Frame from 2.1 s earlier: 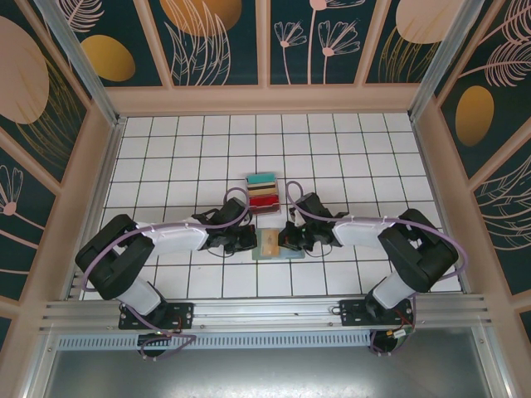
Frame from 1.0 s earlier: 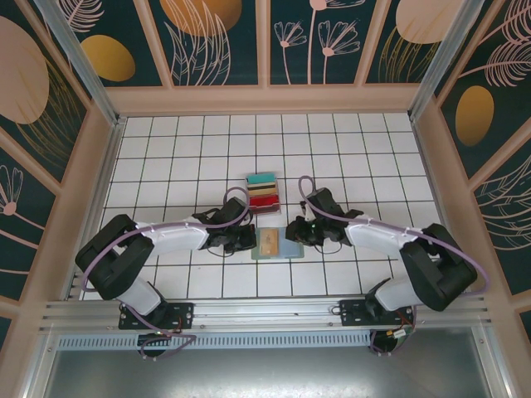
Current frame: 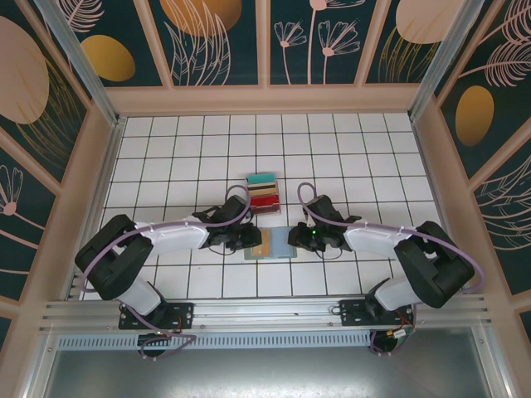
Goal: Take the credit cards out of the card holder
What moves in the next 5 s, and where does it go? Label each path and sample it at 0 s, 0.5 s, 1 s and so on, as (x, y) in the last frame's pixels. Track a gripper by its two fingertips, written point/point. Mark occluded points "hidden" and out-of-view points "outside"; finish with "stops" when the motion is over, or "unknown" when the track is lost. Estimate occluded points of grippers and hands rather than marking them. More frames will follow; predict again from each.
gold credit card: (261, 243) (259, 243) (259, 243) (261, 243) (263, 243) (264, 243) (264, 243) (264, 243) (265, 243) (270, 241) (279, 235)
robot's right gripper: (290, 239)/(295, 240) (288, 239)/(294, 240) (288, 239)/(293, 240) (288, 239)/(293, 240) (290, 237)/(296, 238) (275, 236)/(277, 237) (272, 241)/(274, 242) (270, 242)/(272, 242) (270, 243)/(270, 243) (278, 241)/(278, 241) (288, 236)/(288, 236)

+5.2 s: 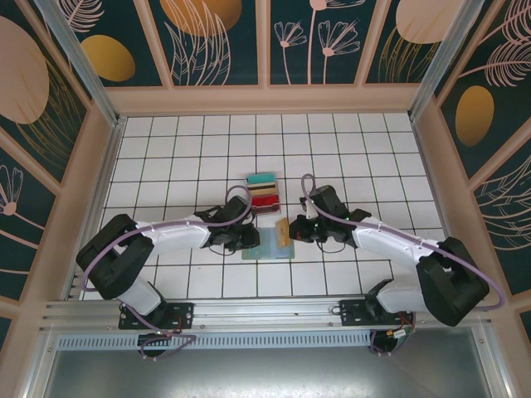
gold credit card: (282, 232) (280, 203) (272, 185) hidden hidden hidden hidden (261, 189) stops
robot's left gripper: (249, 235)/(254, 234) (235, 212)/(260, 205) (191, 197)/(218, 184) (176, 194)/(202, 179) (175, 194)/(201, 179) (175, 195)/(202, 180) (175, 197)/(201, 182) (191, 205)/(212, 192) (217, 219)/(231, 210) (233, 232)/(245, 226) (240, 235)/(250, 231)
robot's right gripper: (289, 231)/(289, 231) (290, 198)/(290, 198) (277, 184)/(277, 184) (270, 181)/(270, 180) (270, 187)/(270, 187) (268, 190)/(268, 190) (268, 175)/(269, 170) (270, 176)/(276, 170) (288, 221)/(298, 220) (287, 239)/(296, 241) (286, 240)/(294, 242)

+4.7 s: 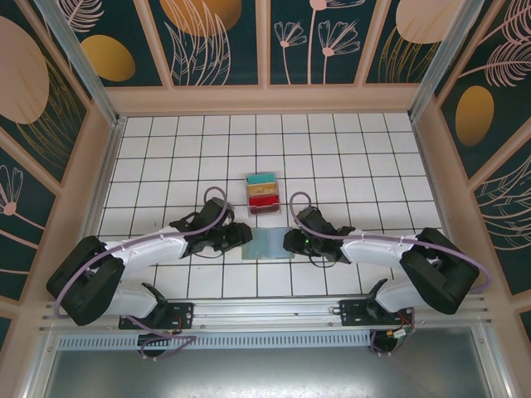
robot's left gripper: (237, 234)/(247, 230) (242, 237)/(252, 233) (248, 238)/(258, 235) (247, 235)/(257, 233) (244, 237)/(253, 235) (249, 237)/(259, 235) (252, 234)/(263, 232) (245, 234)/(257, 232) (243, 235)/(255, 233) (249, 236)/(261, 234) (250, 234)/(274, 229)

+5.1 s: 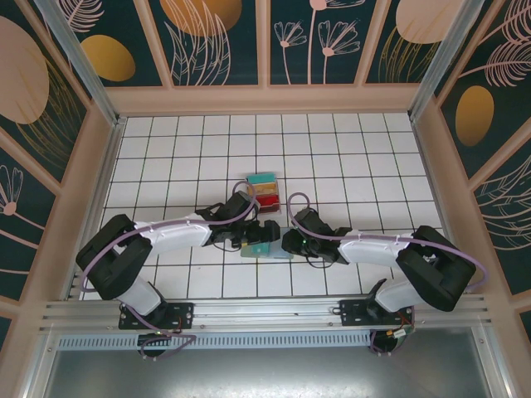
teal credit card: (259, 241) (257, 241) (257, 241) (258, 241) (260, 240) (262, 240) (264, 240) (268, 241) (272, 241) (274, 241) (276, 240)
robot's left gripper: (250, 233)/(275, 229) (249, 227)/(267, 224) (242, 230)/(245, 230) (244, 236)/(246, 235) (247, 236)/(248, 236) (249, 236)/(250, 236) stops
robot's right gripper: (285, 241)/(291, 242) (289, 237)/(297, 238) (275, 228)/(280, 229) (266, 235)/(271, 237) (266, 238)/(270, 239) (270, 241)/(274, 243) (271, 241)/(275, 243) (273, 242)/(273, 242) (277, 241)/(277, 241) (280, 240)/(283, 241) (281, 240)/(282, 240)

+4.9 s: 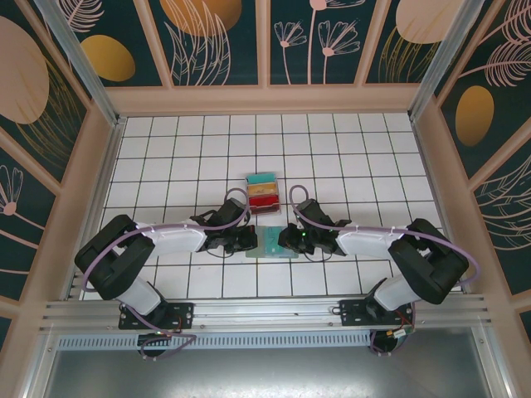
teal credit card: (275, 241) (282, 235) (290, 229) (282, 192) (269, 175) hidden hidden (261, 178) stops
robot's left gripper: (253, 237)/(253, 237) (253, 237)/(253, 237) (251, 232)/(255, 231) (220, 204)/(246, 195) (189, 194)/(215, 180) (184, 194)/(211, 180) (184, 194)/(211, 180) (184, 194)/(211, 181) (181, 193)/(208, 180) (153, 185)/(182, 171) (122, 196)/(151, 182)
robot's right gripper: (280, 240)/(283, 241) (288, 239)/(288, 239) (296, 228)/(296, 228) (290, 190)/(290, 190) (276, 165)/(276, 165) (270, 173)/(270, 173) (267, 177)/(267, 177) (266, 175)/(267, 170) (278, 167)/(286, 155) (324, 176)/(355, 170) (370, 183)/(399, 192)

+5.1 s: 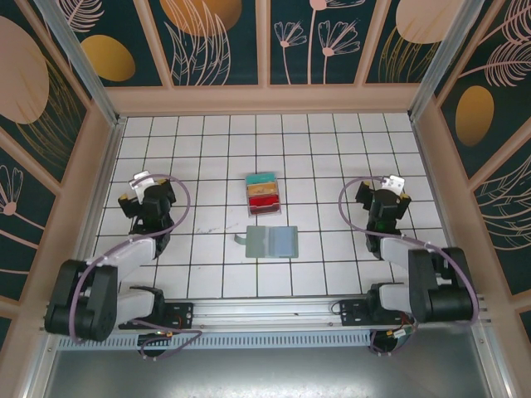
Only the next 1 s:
robot's left gripper: (121, 197)/(149, 182) (126, 187)/(154, 175) (130, 186)/(159, 175)
robot's right gripper: (372, 184)/(401, 193) (363, 180)/(392, 185) (362, 178)/(391, 183)

